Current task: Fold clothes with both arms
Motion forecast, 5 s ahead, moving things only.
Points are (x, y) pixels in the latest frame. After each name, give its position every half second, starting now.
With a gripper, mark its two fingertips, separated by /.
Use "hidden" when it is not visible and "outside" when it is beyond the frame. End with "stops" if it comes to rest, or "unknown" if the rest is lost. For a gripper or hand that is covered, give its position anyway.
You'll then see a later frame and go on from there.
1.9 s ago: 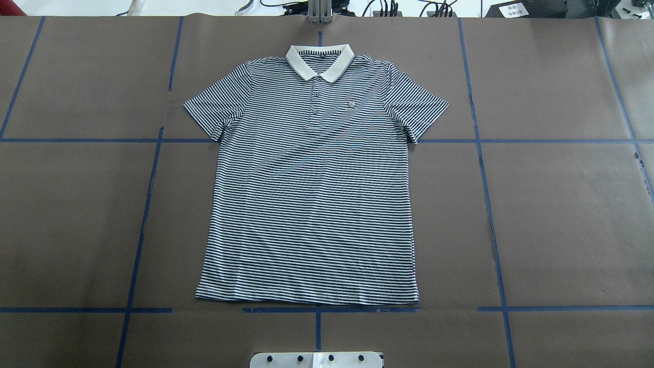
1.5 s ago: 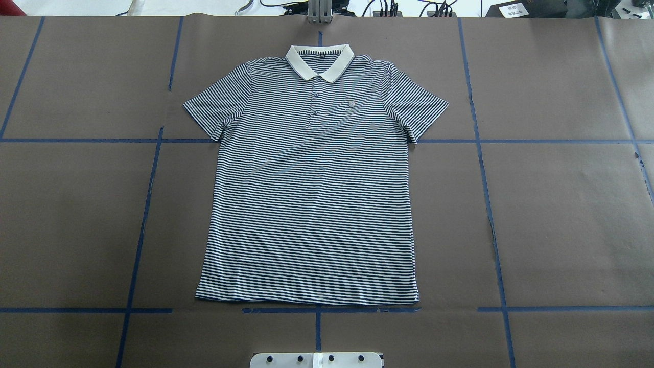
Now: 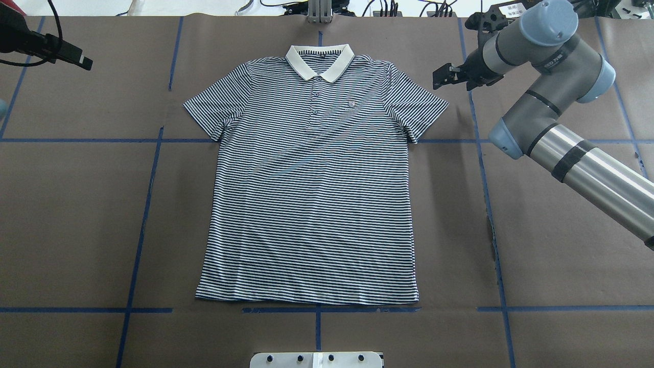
robot's left gripper: (56, 60)/(88, 67) (67, 58)/(99, 65) (68, 58)/(100, 64) (68, 58)/(99, 65) (68, 57)/(100, 64) (69, 57)/(100, 64) (68, 58)/(100, 64) (71, 57)/(103, 64) (95, 61)/(127, 65) (142, 71)/(177, 70) (163, 82)/(198, 76)
robot's right gripper: (434, 86)/(465, 87) (427, 99)/(456, 98) (430, 104)/(452, 103) (431, 101)/(444, 101) (429, 93)/(429, 93) (404, 79)/(405, 79) (358, 87)/(358, 87) (341, 82)/(346, 82) (329, 83)/(355, 83) (337, 91)/(376, 90) (379, 103)/(419, 98)

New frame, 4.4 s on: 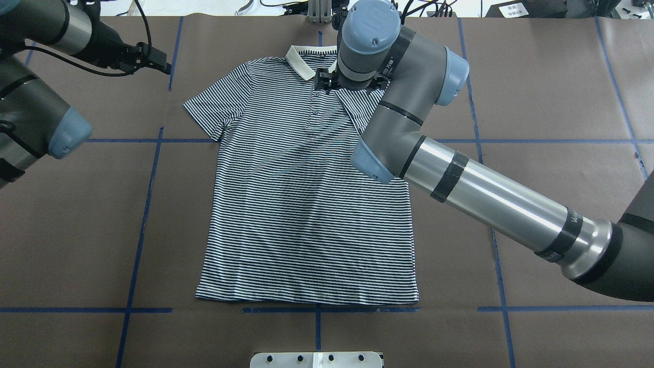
robot's left gripper: (135, 70)/(169, 70) (158, 77)/(193, 71) (173, 96)/(206, 89) (175, 101)/(207, 95) (178, 104)/(208, 99) (179, 104)/(207, 100) (187, 102)/(207, 100) (202, 98)/(203, 97) (234, 83)/(235, 82) (273, 86)/(273, 86) (276, 88)/(285, 83)
robot's right gripper: (330, 91)/(368, 90) (368, 98)/(408, 93) (391, 109)/(431, 104) (392, 107)/(433, 103) (392, 106)/(432, 103) (392, 106)/(432, 102) (392, 106)/(433, 102) (393, 106)/(434, 102) (394, 106)/(434, 103) (397, 110)/(437, 106) (401, 115)/(439, 110)

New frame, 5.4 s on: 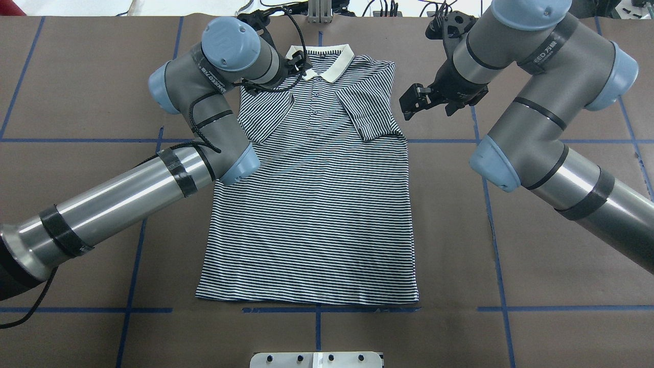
robot's left gripper: (271, 89)/(301, 75) (244, 113)/(279, 101) (227, 122)/(264, 112) (224, 125)/(262, 115) (225, 125)/(262, 114) (224, 125)/(262, 115) (224, 125)/(262, 115) (224, 125)/(261, 115) (206, 183)/(243, 171) (197, 269)/(235, 251) (196, 296)/(232, 276)
robot's right gripper: (407, 117)/(445, 113) (404, 156)/(445, 157) (393, 230)/(433, 240) (390, 279)/(429, 289) (391, 287)/(430, 296) (394, 290)/(423, 297) (402, 295)/(414, 298) (405, 294)/(406, 295) (401, 291)/(402, 291) (398, 287)/(399, 287) (395, 286)/(396, 286)

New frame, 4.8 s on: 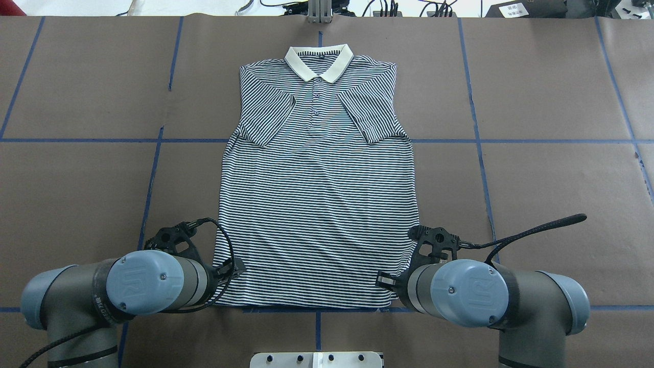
striped polo shirt: (318, 185) (318, 185) (318, 185) (318, 185) (318, 185) (317, 187) (319, 199) (322, 231) (318, 215) (318, 183) (317, 171)
robot's left gripper: (199, 292)/(236, 272) (189, 300)/(224, 280) (192, 303)/(223, 285) (197, 307)/(225, 291) (207, 304)/(221, 295) (219, 296)/(220, 295) (222, 306)/(223, 305) (217, 365)/(218, 364) (220, 297)/(221, 296) (213, 204)/(214, 204) (216, 133)/(217, 133)
robot's right gripper: (396, 286)/(397, 286) (395, 286)/(396, 286) (395, 284)/(396, 285) (396, 282)/(396, 282) (396, 282)/(397, 282) (397, 281)/(398, 281) (414, 298)/(415, 298) (434, 323)/(436, 323) (421, 251)/(422, 251) (408, 150)/(409, 150) (392, 108)/(393, 108)

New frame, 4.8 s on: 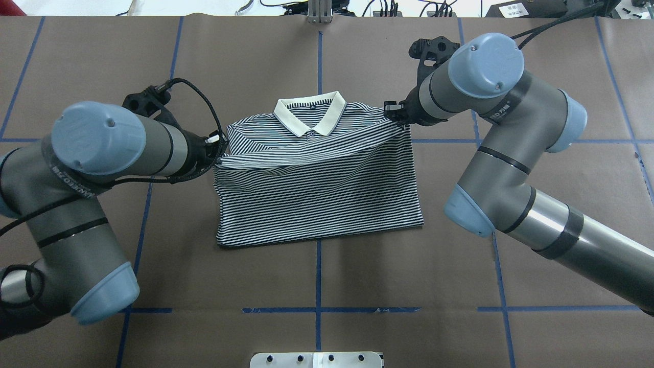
striped polo shirt: (317, 174) (316, 167) (316, 160) stops
robot's left gripper: (217, 158)/(217, 158) (216, 118)/(216, 118) (211, 117)/(212, 117) (216, 114)/(217, 113) (215, 116)/(224, 109) (205, 122)/(233, 100) (211, 120)/(239, 97) stops
robot's right gripper: (399, 120)/(400, 120) (386, 98)/(387, 98) (392, 90)/(393, 90) (388, 85)/(389, 85) (383, 86)/(394, 88) (374, 92)/(406, 97) (391, 149)/(426, 155) (393, 188)/(429, 194) (394, 205)/(428, 209) (397, 201)/(423, 204) (401, 201)/(423, 204)

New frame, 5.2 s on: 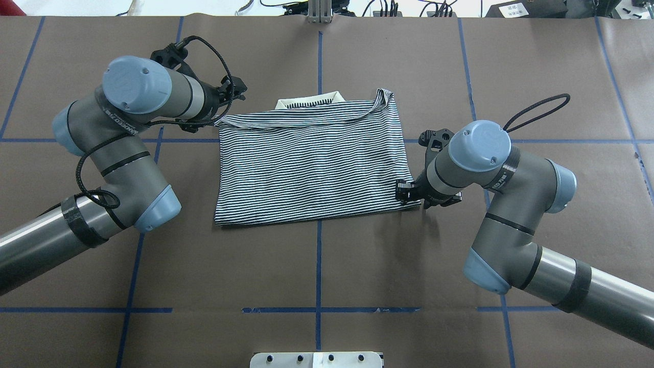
striped polo shirt: (316, 162) (316, 162) (331, 175) (358, 202) (381, 247) (382, 250) (382, 250) (382, 250) (383, 250) (374, 245) (345, 227)
robot's left gripper: (213, 120)/(241, 97) (212, 120)/(241, 98) (213, 120)/(242, 97) (215, 119)/(243, 96) (220, 123)/(249, 100) (244, 190)/(273, 164) (265, 267)/(291, 238) (259, 260)/(283, 233) (270, 249)/(275, 243) (267, 224)/(268, 224) (247, 151)/(248, 150)
robot's right gripper: (403, 202)/(424, 205) (406, 204)/(421, 206) (417, 211)/(418, 211) (454, 282)/(455, 282) (455, 360)/(467, 361) (418, 297)/(457, 306) (397, 251)/(437, 263) (393, 248)/(432, 260) (394, 247)/(433, 259) (394, 244)/(434, 257) (395, 240)/(434, 254)

